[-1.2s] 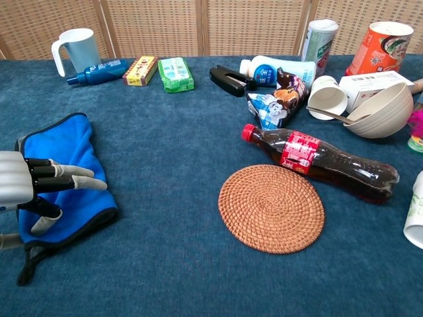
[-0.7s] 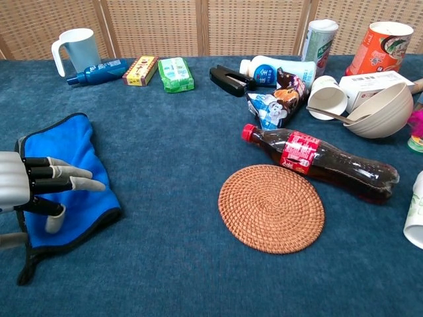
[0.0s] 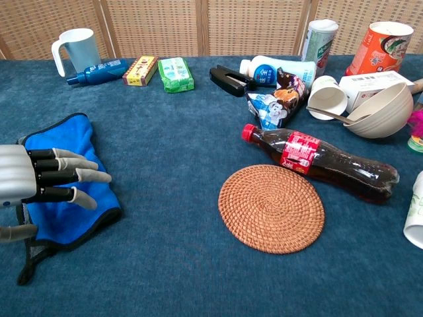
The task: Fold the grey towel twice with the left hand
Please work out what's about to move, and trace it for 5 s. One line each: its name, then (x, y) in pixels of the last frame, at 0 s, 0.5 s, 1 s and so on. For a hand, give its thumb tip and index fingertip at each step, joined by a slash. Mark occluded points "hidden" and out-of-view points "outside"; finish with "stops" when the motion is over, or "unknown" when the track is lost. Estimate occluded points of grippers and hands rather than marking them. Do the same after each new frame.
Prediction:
five-fingered robot hand: (36, 229)/(94, 206) (28, 230)/(91, 203) (40, 223)/(101, 194) (51, 223)/(110, 197) (84, 210)/(139, 183) (109, 198)/(159, 170) (120, 183)/(167, 152) (101, 160)/(144, 127) (69, 156)/(110, 124) (51, 158)/(91, 125) (42, 147)/(80, 109)

